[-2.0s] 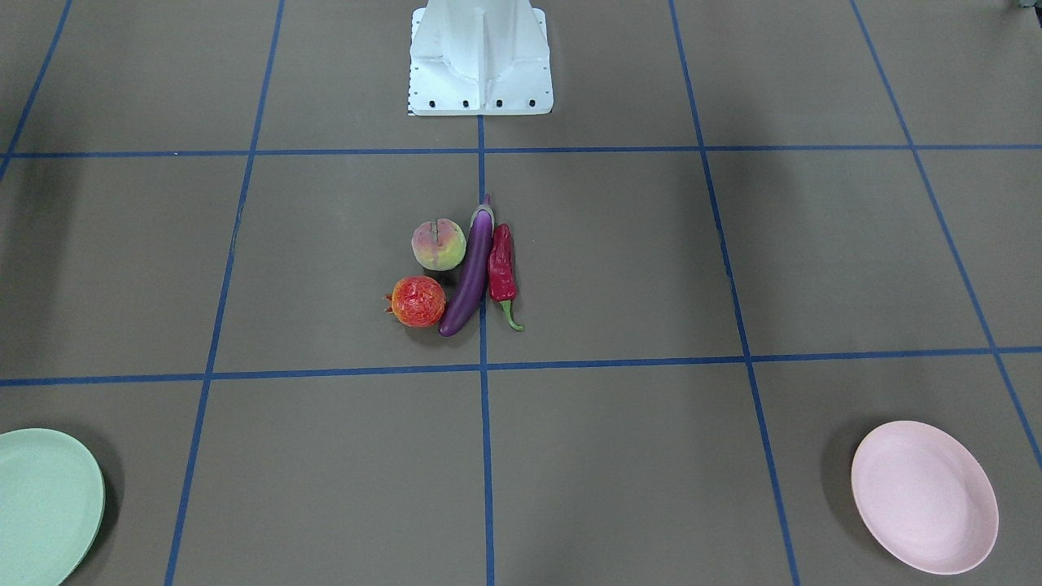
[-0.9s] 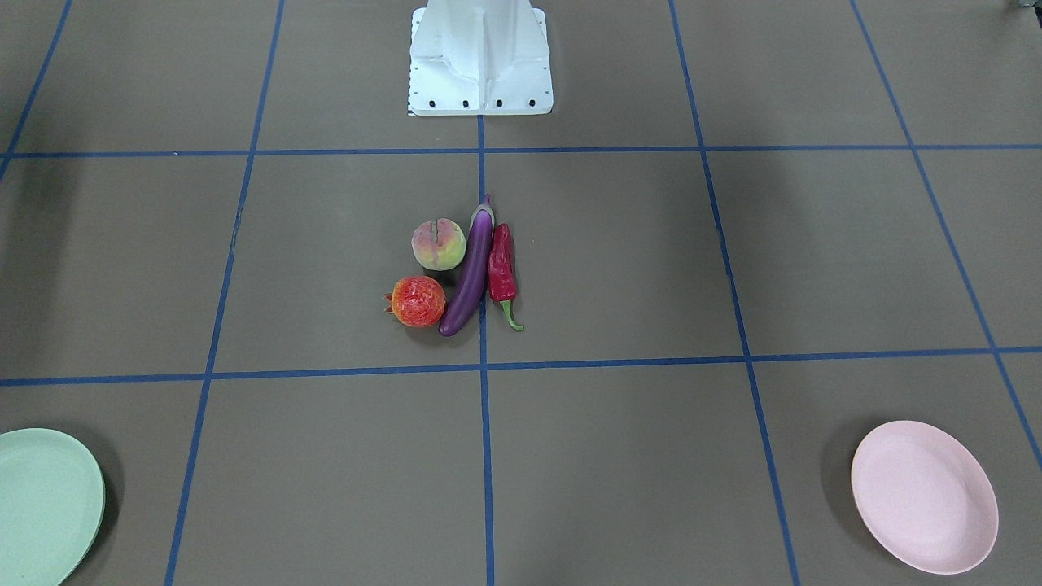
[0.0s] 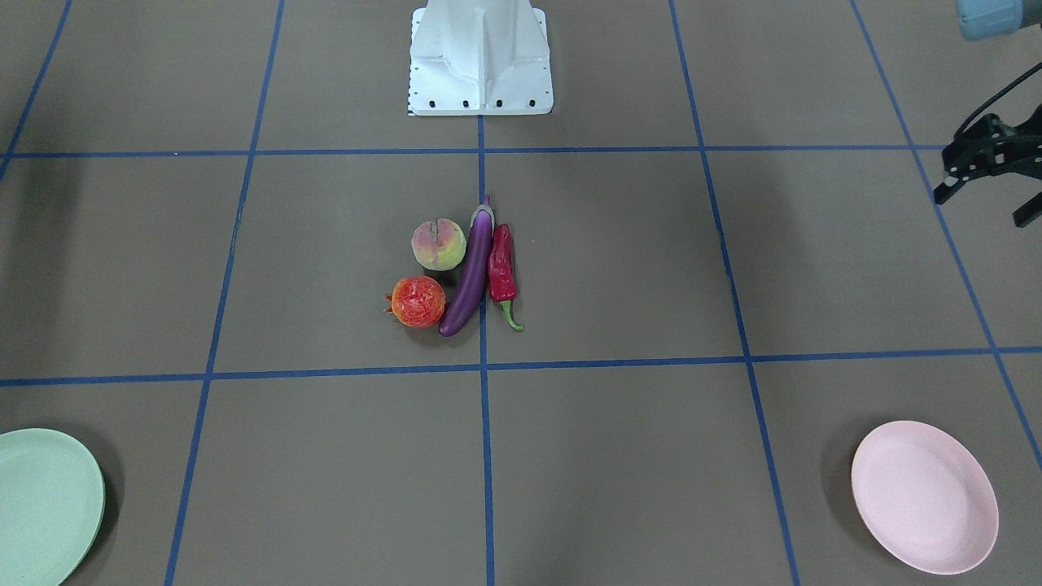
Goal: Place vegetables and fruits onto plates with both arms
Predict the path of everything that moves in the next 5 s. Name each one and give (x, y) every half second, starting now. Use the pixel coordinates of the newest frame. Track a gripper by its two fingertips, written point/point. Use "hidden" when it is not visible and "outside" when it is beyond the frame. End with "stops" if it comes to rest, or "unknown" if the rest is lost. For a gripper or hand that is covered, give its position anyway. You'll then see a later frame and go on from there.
red chili pepper: (503, 273) (503, 273) (503, 273) (503, 273) (503, 273) (503, 273) (503, 273) (504, 273) (505, 272) (513, 271) (548, 267)
robot's left gripper: (998, 226)/(925, 205) (822, 229)/(756, 219) (657, 239)/(594, 241) (560, 268)/(501, 274) (531, 291)/(475, 300) (534, 296)/(483, 304) (528, 295)/(483, 302) (525, 293)/(482, 299) (521, 287)/(485, 292) (518, 283)/(496, 286) (548, 270)/(526, 273)

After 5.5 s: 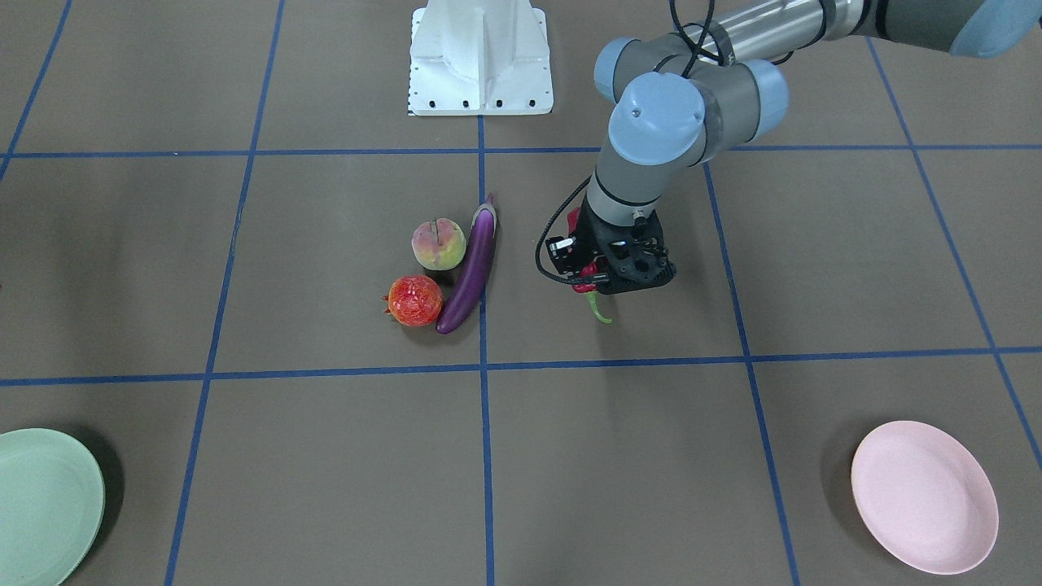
red chili pepper: (584, 262) (696, 319) (807, 376) (918, 432) (964, 446) (982, 453) (998, 459) (998, 459) (998, 462) (996, 472) (993, 482)
red pomegranate: (414, 301) (414, 301) (414, 301) (414, 301) (414, 301) (414, 301) (414, 301) (414, 301) (405, 305) (377, 320) (346, 335)
robot's left gripper: (595, 278)/(572, 282) (686, 317)/(661, 324) (834, 388)/(807, 397) (938, 446)/(911, 457) (998, 471)/(970, 483) (1016, 478)/(988, 489) (1024, 481)/(996, 491) (1025, 481)/(996, 492) (1030, 482)/(1001, 492) outside/(1015, 503) (1010, 501)/(983, 510)
robot's right gripper: (4, 295)/outside (143, 304)/(75, 310) (271, 319)/(205, 319) (377, 332)/(314, 329) (433, 317)/(372, 313) (446, 311)/(387, 308) (448, 307)/(390, 303) (445, 305)/(389, 300) (437, 307)/(389, 303) (415, 315)/(363, 309) (373, 339)/(315, 336)

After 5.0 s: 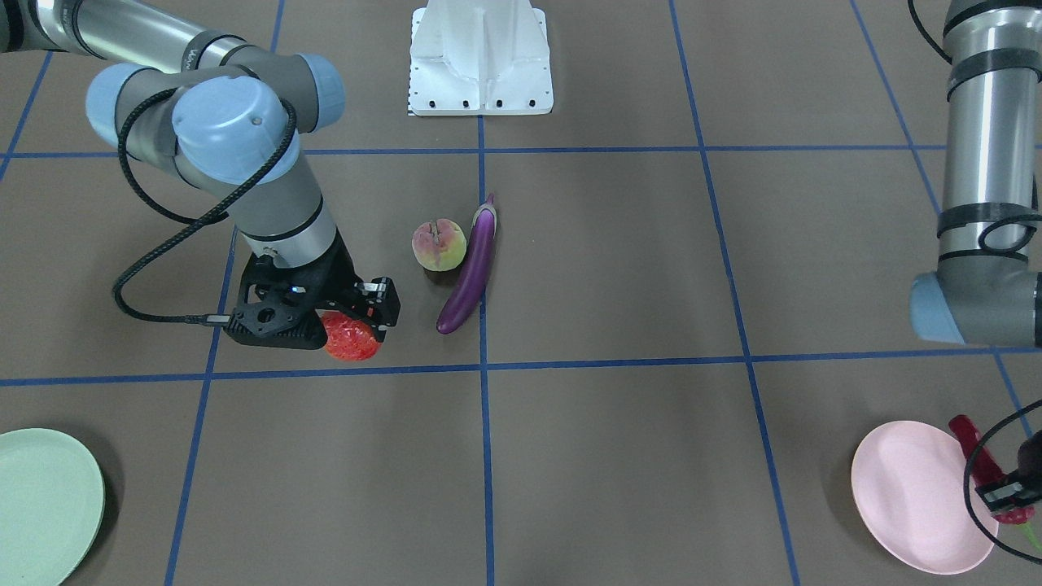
red chili pepper: (995, 482) (972, 482) (951, 482) (943, 485) stops
red pomegranate: (350, 334) (298, 357) (234, 385) (111, 437) (28, 472) hidden hidden hidden hidden hidden hidden
robot's left gripper: (1015, 501)/(988, 510) (976, 499)/(950, 507) (990, 496)/(949, 508) (1009, 504)/(939, 526) (968, 509)/(895, 536) (826, 474)/(757, 502) (729, 443)/(662, 471) (677, 421)/(610, 446) (606, 380)/(542, 400) (548, 341)/(483, 350) (508, 312)/(446, 311)
robot's right gripper: (377, 337)/(320, 333) (323, 365)/(260, 363) (278, 383)/(211, 382) (175, 426)/(97, 430) (32, 488)/outside outside (3, 495)/outside outside outside (5, 490)/outside (55, 449)/outside

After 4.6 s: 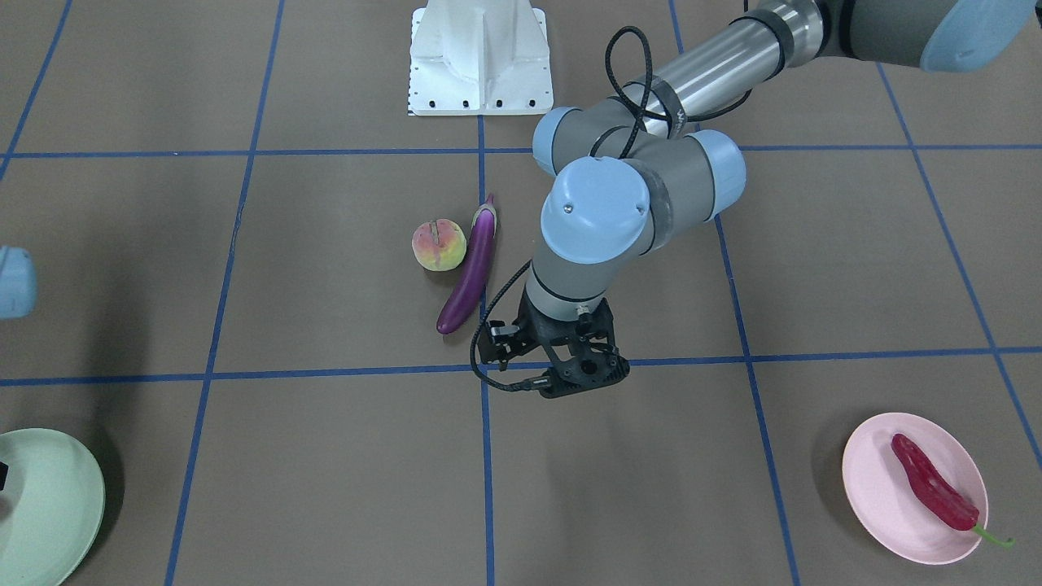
purple eggplant: (471, 270) (471, 270) (470, 270) (468, 270) (491, 292) (525, 323) (568, 355) (673, 393) (778, 432) (866, 464) (872, 467)
robot's left gripper: (538, 334)/(473, 341) (504, 309)/(442, 307) (493, 303)/(434, 299) (491, 305)/(435, 300) (479, 305)/(442, 303) (509, 346)/(480, 345) (582, 395)/(551, 393) (701, 447)/(670, 445) (811, 489)/(778, 487) (894, 512)/(860, 512) (905, 515)/(870, 516)
robot's right gripper: (15, 483)/outside (60, 441)/outside (69, 424)/(2, 424) (72, 422)/(7, 421) (73, 422)/(9, 421) (106, 414)/(44, 407) (193, 377)/(133, 371) (343, 296)/(280, 293) (429, 251)/(369, 249) (455, 257)/(398, 254) (451, 261)/(395, 256)

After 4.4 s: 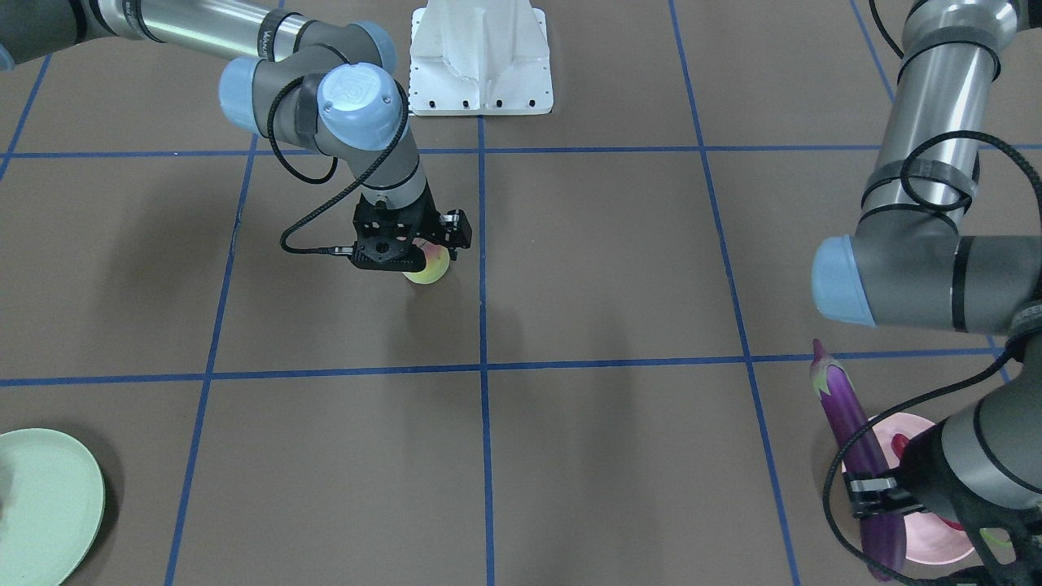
purple eggplant: (865, 464) (871, 467) (878, 469) (885, 473) (896, 480) (908, 487) (918, 493) stops
green-pink peach: (425, 257) (424, 257) (424, 257) (422, 258) (395, 276) (367, 294) (340, 311) (313, 322) (286, 333) (204, 356) (78, 388)
robot's left gripper: (887, 510)/(852, 510) (905, 515)/(870, 515) (908, 516)/(873, 517) (911, 517)/(876, 518) (911, 517)/(876, 518) (933, 521)/(898, 523) (949, 529)/(915, 531) (944, 525)/(911, 525) (957, 522)/(921, 520) (972, 522)/(892, 517) (969, 527)/(886, 521)
robot's right gripper: (452, 255)/(394, 252) (453, 261)/(396, 256) (448, 262)/(393, 257) (449, 263)/(394, 257) (451, 262)/(401, 257) (430, 280)/(376, 272) (364, 319)/(304, 311) (319, 340)/(256, 332) (314, 342)/(250, 334) (278, 351)/(210, 347) (139, 382)/(55, 388)

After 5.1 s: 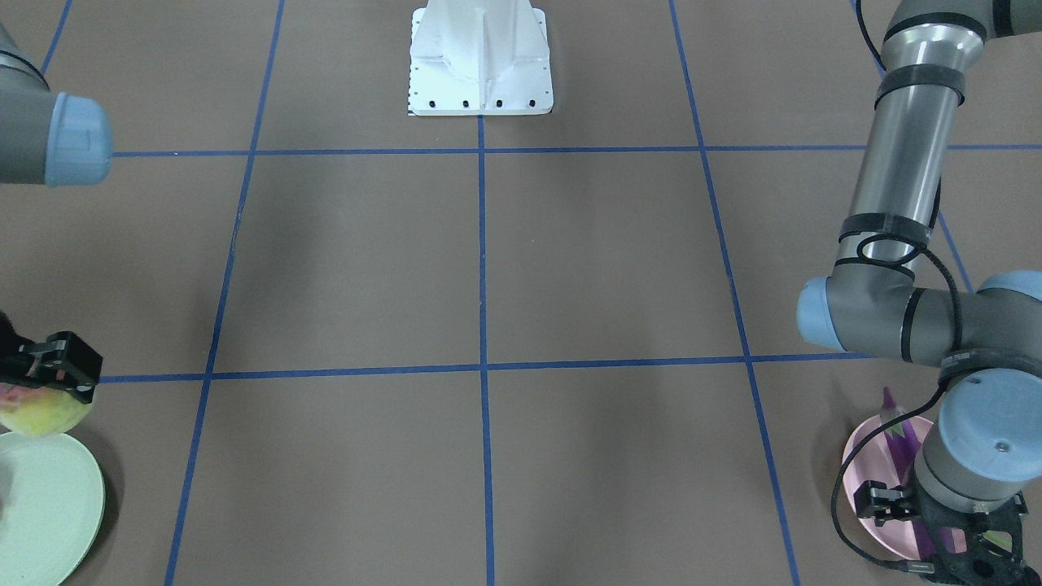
green-pink peach: (41, 397) (22, 449) (9, 491) (21, 490) (34, 489) (44, 488) stops
robot's left gripper: (963, 527)/(879, 521) (941, 507)/(854, 500) (937, 487)/(849, 478) (960, 383)/(874, 375) (971, 273)/(891, 266) (986, 181)/(912, 172) (1005, 171)/(934, 158) outside/(984, 175) outside/(1013, 178) outside/(1040, 198) outside
robot's right gripper: (91, 394)/(2, 405) (22, 457)/outside (49, 483)/outside (76, 475)/outside (81, 472)/outside (48, 467)/outside outside outside outside outside outside

